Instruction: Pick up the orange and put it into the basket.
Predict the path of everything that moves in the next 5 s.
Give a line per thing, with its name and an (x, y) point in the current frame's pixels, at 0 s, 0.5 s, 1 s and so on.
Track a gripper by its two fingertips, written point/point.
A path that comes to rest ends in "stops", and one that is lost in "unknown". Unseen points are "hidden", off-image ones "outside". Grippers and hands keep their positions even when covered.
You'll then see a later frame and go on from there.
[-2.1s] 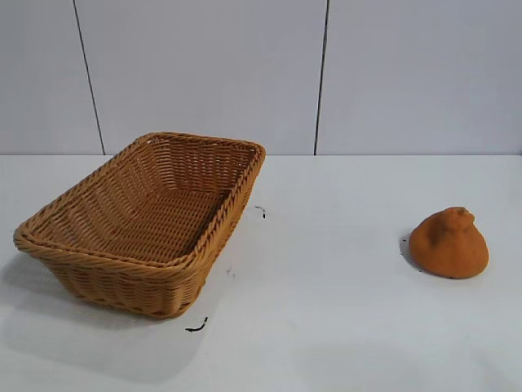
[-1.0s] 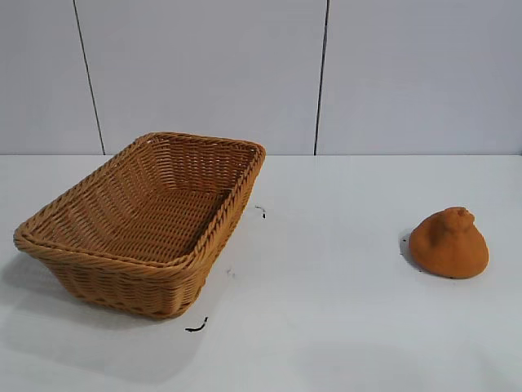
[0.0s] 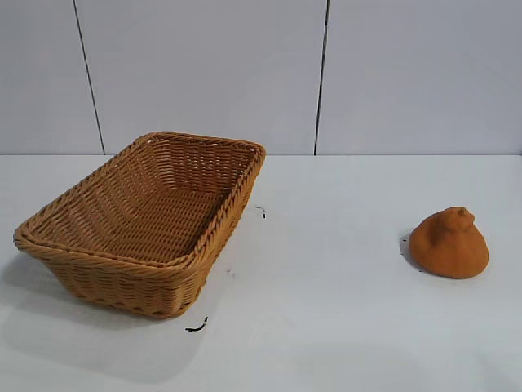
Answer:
brown wicker basket: (142, 223) (142, 223) (142, 223) (142, 223) (142, 223) (142, 223) (142, 223) (142, 223) (149, 215) (176, 181) (204, 148)
left gripper: outside outside outside outside outside (116, 177)/(22, 257) (115, 216)/(35, 293) (118, 250)/(50, 327) (120, 255)/(71, 319) (116, 213)/(87, 254) (111, 171)/(102, 189)

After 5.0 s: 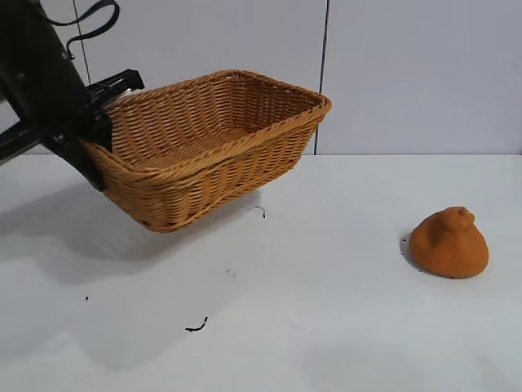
brown wicker basket: (204, 148) (208, 175) (204, 211) (207, 231) stops
left gripper: (111, 171)/(102, 189) (103, 181)/(84, 181) (104, 212)/(85, 207) (126, 226)/(77, 227) (139, 180)/(65, 189) (138, 103)/(62, 117) (48, 98)/(12, 112) outside outside outside outside

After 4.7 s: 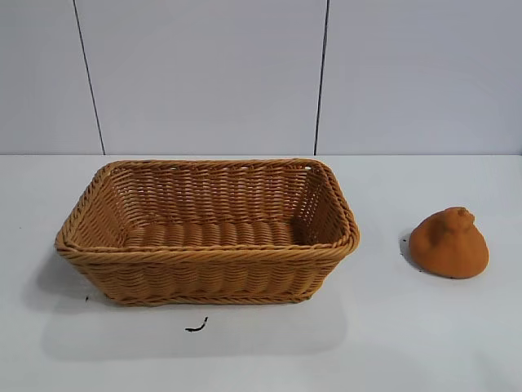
orange with knobby top: (449, 243) (449, 243) (449, 243) (449, 243) (449, 243) (449, 243) (449, 243) (449, 242) (455, 205) (395, 148) (314, 88)
right gripper: outside outside outside outside outside (469, 126)/(519, 134) (422, 203)/(505, 211) (432, 237)/(484, 235) (449, 205)/(484, 192) (391, 147)/(424, 129) (309, 89)/(344, 65)

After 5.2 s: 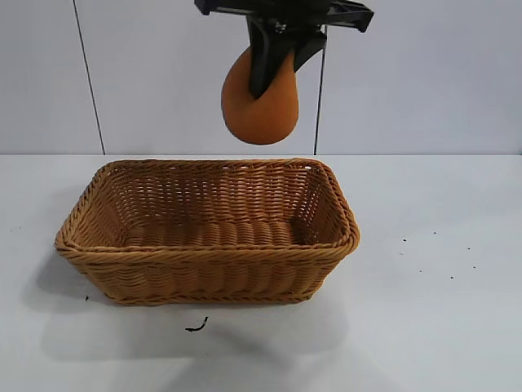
orange with knobby top: (260, 96) (232, 173) (224, 220) (225, 225) stops
right gripper: (256, 97)/(291, 73) (228, 174)/(256, 155) (218, 196)/(253, 181) (217, 138)/(276, 130) (299, 105)/(363, 102) (376, 97)/(440, 100) (408, 119)/(486, 122) outside outside outside outside

